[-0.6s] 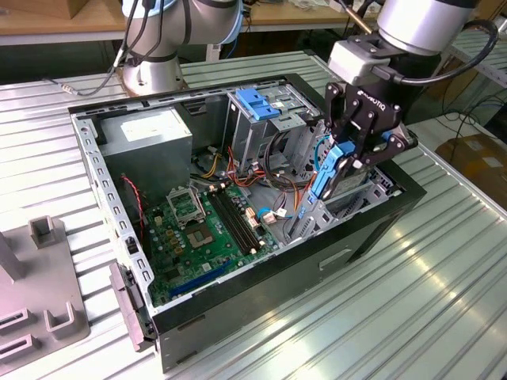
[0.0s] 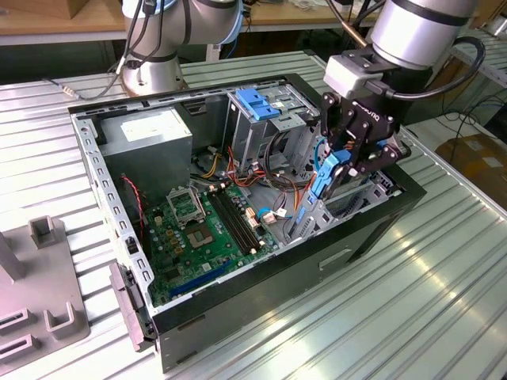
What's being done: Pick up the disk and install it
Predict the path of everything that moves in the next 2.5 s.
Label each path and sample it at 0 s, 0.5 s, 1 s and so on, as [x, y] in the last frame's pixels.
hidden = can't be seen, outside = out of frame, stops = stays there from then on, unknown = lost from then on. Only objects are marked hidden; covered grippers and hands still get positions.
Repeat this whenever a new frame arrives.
hard disk in blue caddy: [338, 187] [329, 202] [326, 208] stops

